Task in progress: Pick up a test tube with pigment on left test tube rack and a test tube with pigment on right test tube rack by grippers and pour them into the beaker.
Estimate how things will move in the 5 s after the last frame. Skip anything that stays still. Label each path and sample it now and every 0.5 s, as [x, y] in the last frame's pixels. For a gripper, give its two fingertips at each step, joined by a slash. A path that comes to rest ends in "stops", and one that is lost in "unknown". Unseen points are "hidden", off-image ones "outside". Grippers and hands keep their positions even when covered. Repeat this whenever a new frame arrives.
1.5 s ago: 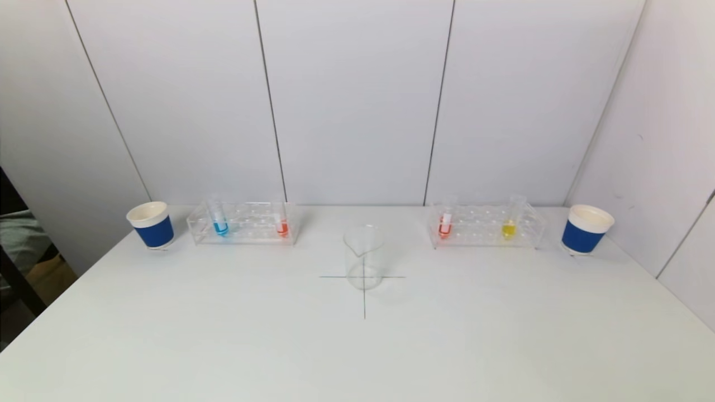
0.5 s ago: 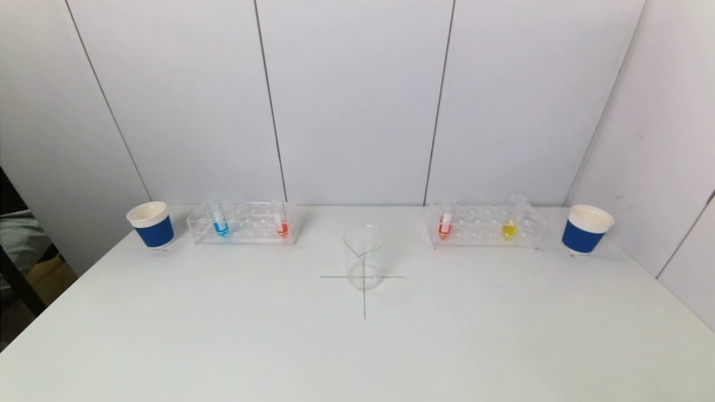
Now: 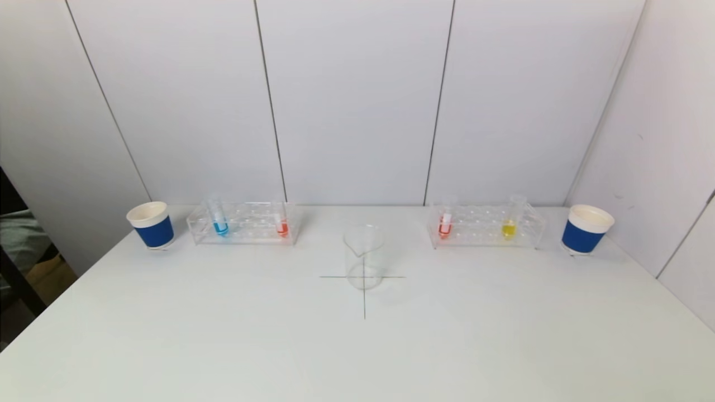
robot's right gripper: outside outside outside [671, 152]/outside [529, 164]/[584, 151] [469, 191]/[517, 181] [444, 212]/[488, 203] [438, 213]/[481, 207] [439, 209]/[482, 204] [439, 204]/[481, 201] [439, 202]/[481, 201]

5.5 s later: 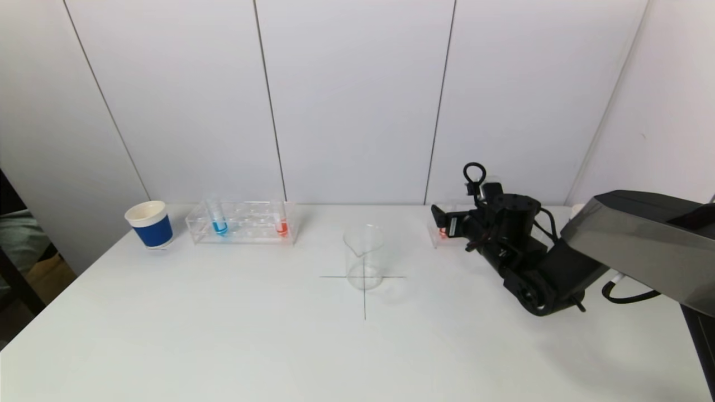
robot's right gripper: [439, 203]/[480, 202] [438, 203]/[480, 202] [434, 203]/[475, 202] [430, 204]/[472, 202] [430, 203]/[471, 201] [430, 202]/[472, 200] [438, 202]/[466, 201] [447, 202]/[457, 201] [448, 202]/[458, 201] [449, 198]/[459, 197] [451, 189]/[461, 188]

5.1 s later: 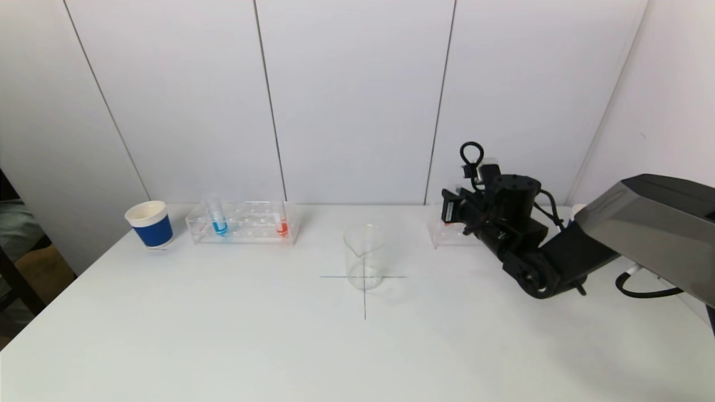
test tube with red pigment: [450, 204] [453, 192] [457, 179] [462, 166] [457, 162] [450, 162] [444, 161] [431, 166] [418, 173] [409, 178] [402, 182]
robot's right gripper: [452, 187]/[462, 187] [454, 175]/[464, 175] [457, 162]/[468, 162] [462, 148]/[473, 147] [458, 136]/[470, 134] [446, 142]/[457, 138] [439, 148]/[449, 141] [426, 157]/[435, 148] [413, 166]/[421, 156] [398, 176]/[405, 165] [394, 178]/[400, 167]

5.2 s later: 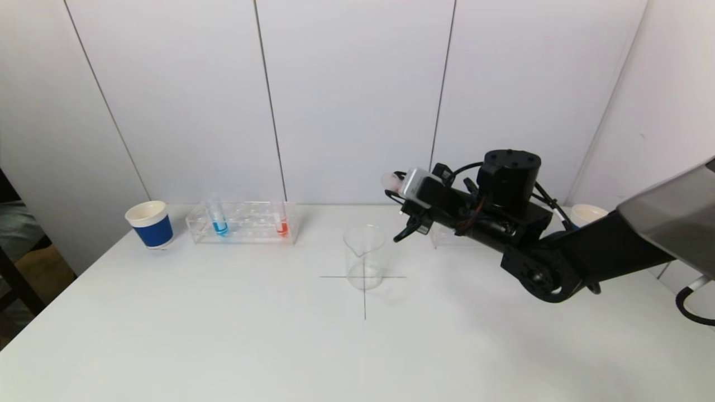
test tube with red pigment: [400, 184] [400, 189] [398, 193] [398, 197] [395, 202] [385, 208] [389, 208] stops
robot's right gripper: [392, 183]/[398, 172] [391, 189]/[397, 177] [390, 192]/[395, 181] [389, 196]/[394, 184] [387, 201]/[392, 190] [377, 207]/[381, 195] [379, 212]/[382, 201] [385, 210]/[388, 199] stops

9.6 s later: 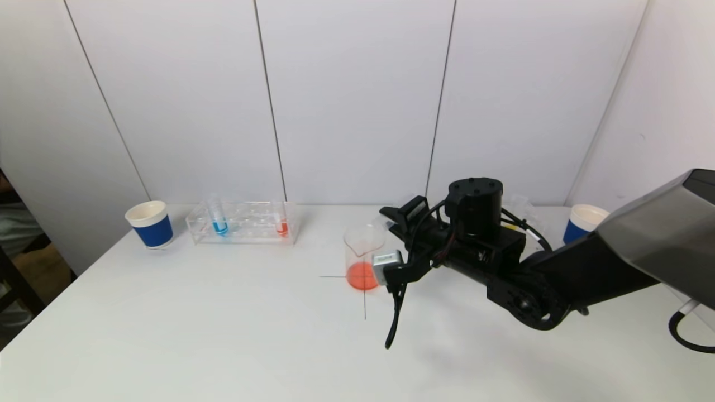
test tube with red pigment: [392, 211] [391, 209] [385, 207] [393, 194] [400, 181] [418, 157] [469, 113] [536, 80] [628, 83] [650, 110] [638, 147]
robot's right gripper: [388, 219]/[385, 208] [387, 217]/[385, 206] [382, 212]/[381, 200] [377, 201]/[379, 188] [388, 172]/[395, 160] [408, 135]/[420, 125] [459, 91]/[475, 84] [533, 64]/[551, 61] [627, 62]/[646, 61] [654, 92]/[671, 93] [641, 130]/[657, 133]

